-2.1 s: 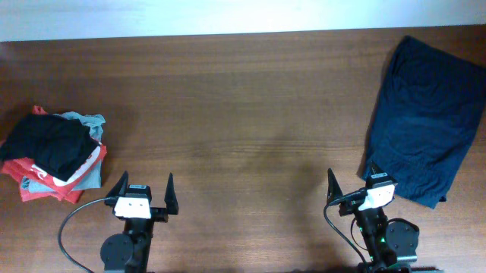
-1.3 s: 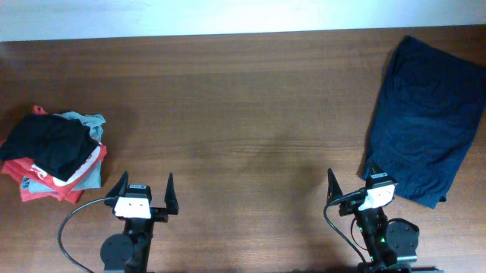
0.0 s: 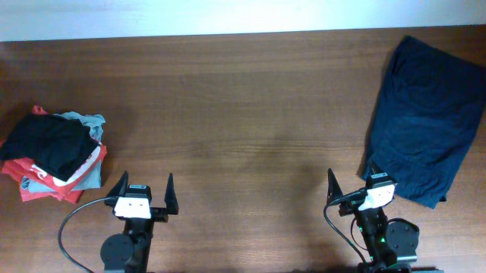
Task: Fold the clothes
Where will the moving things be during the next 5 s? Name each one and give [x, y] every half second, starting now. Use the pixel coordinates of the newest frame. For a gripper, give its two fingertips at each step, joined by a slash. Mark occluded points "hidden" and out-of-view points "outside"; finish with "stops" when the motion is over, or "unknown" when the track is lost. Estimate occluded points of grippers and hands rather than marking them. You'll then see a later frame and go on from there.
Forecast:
navy blue shorts: [427, 120] [427, 120] [427, 120] [427, 120] [408, 117] [360, 110] [312, 103] [292, 106] [289, 107] [295, 114] [307, 113]
robot's left gripper: [128, 172]/[170, 174] [128, 173]/[170, 174] [117, 166]/[162, 167] [128, 154]/[170, 155] stops
robot's right gripper: [330, 169]/[368, 161] [323, 172]/[360, 160] [348, 169]/[390, 166] [348, 139]/[390, 135] [373, 141]/[410, 147] [376, 153]/[382, 154] [290, 143]/[291, 143] [278, 127]/[292, 124] [287, 130]/[290, 130] [288, 158]/[290, 158] [347, 143]/[354, 143]

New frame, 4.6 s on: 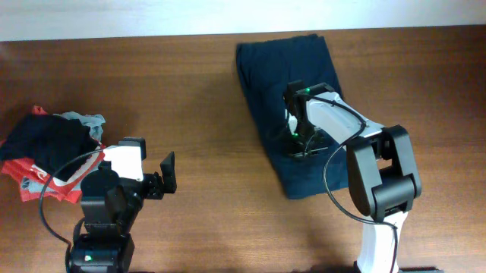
navy blue shorts: [296, 115] [309, 113] [322, 110] [298, 125] [273, 143] [268, 149] [269, 149] [261, 150] [257, 150] [256, 149] [252, 145]
robot's left gripper: [130, 153]/[172, 154] [130, 151]/[171, 152] [130, 151]/[171, 152] [130, 151]/[171, 152] [129, 150]/[171, 152] [159, 140]/[192, 138] [191, 147]/[211, 145] [199, 154]/[199, 154] [189, 153]/[193, 152] stops
robot's right gripper: [305, 161]/[308, 161] [328, 118]/[343, 119] [276, 91]/[290, 90] [256, 126]/[270, 124] [237, 176]/[247, 170] [307, 132]/[347, 126] [314, 133]/[354, 128] [359, 128]/[400, 138] [333, 166]/[359, 176] [330, 179]/[358, 195] [319, 149]/[339, 166]

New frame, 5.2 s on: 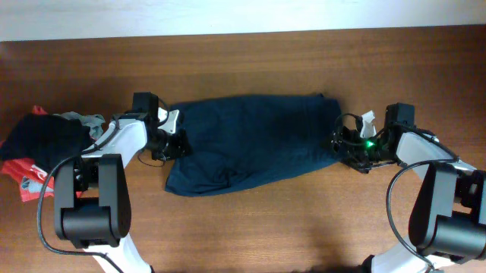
navy blue shorts: [249, 142] [247, 141] [251, 140] [266, 144] [256, 145] [212, 154] [239, 146] [254, 139] [268, 131] stops
robot's left gripper: [188, 153]/[193, 152] [189, 153]/[189, 153] [189, 154]/[189, 153] [176, 154]/[199, 148] [156, 163]/[179, 154] [147, 166]/[170, 155] [149, 166]/[174, 152] [154, 165]/[179, 152] [154, 165]/[179, 153] [154, 165]/[179, 152] [175, 147]/[189, 144]
robot's right gripper: [320, 144]/[340, 160] [319, 128]/[335, 138] [322, 137]/[322, 138] [356, 150]/[356, 150] [320, 123]/[321, 123] [238, 143]/[238, 142] [339, 108]/[340, 108] [288, 113]/[289, 112] [258, 142]/[260, 141] [247, 118]/[266, 104] [314, 99]/[334, 97]

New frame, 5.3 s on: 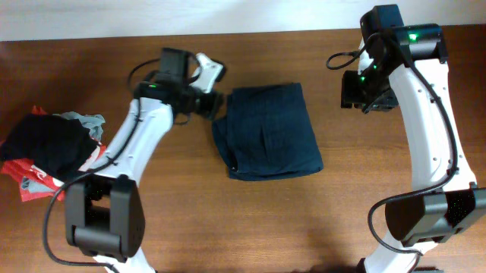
navy blue shorts: [268, 133] [268, 133] [251, 163] [251, 163] [251, 163] [252, 164] [236, 160] [139, 121] [71, 122] [48, 116] [51, 106]
robot's left gripper: [223, 99]/[223, 99] [251, 123]/[251, 123] [233, 178]/[233, 178] [218, 122]/[241, 131] [204, 118]/[225, 128] [215, 129]/[233, 138] [229, 149]/[230, 149] [129, 102]/[131, 102] [42, 111]/[43, 111] outside [26, 90]/[27, 90]

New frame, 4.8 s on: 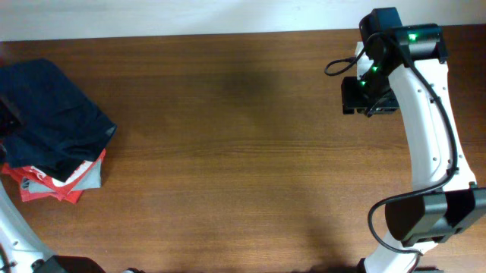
navy blue shorts: [47, 116] [57, 91] [48, 109] [39, 125] [39, 130] [43, 138] [47, 146] [47, 146] [48, 146] [51, 145] [53, 146]
robot's left gripper: [11, 107]/[13, 106] [34, 80]/[35, 80] [5, 107]/[7, 106] outside outside outside outside [14, 112]/[44, 101] [28, 115]/[56, 109] [55, 141]/[79, 136] [48, 125]/[83, 116]

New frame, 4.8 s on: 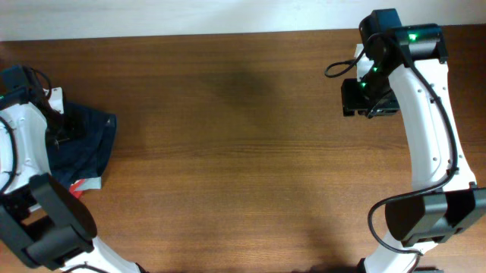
robot's left gripper: [58, 140]/[84, 134] [61, 92]/[106, 88] [93, 105]/[134, 104] [106, 140]/[152, 147] [112, 173]/[157, 177] [112, 174]/[157, 178] [112, 174]/[158, 179] [112, 174]/[158, 179] [112, 174]/[158, 179] [112, 174]/[158, 179] [109, 180]/[155, 183]
robot's right gripper: [346, 114]/[368, 114] [342, 74]/[384, 77] [354, 77]/[399, 80] [358, 142]/[404, 146] [358, 171]/[403, 175] [358, 174]/[403, 178] [360, 187]/[405, 188] [337, 165]/[375, 161] stops

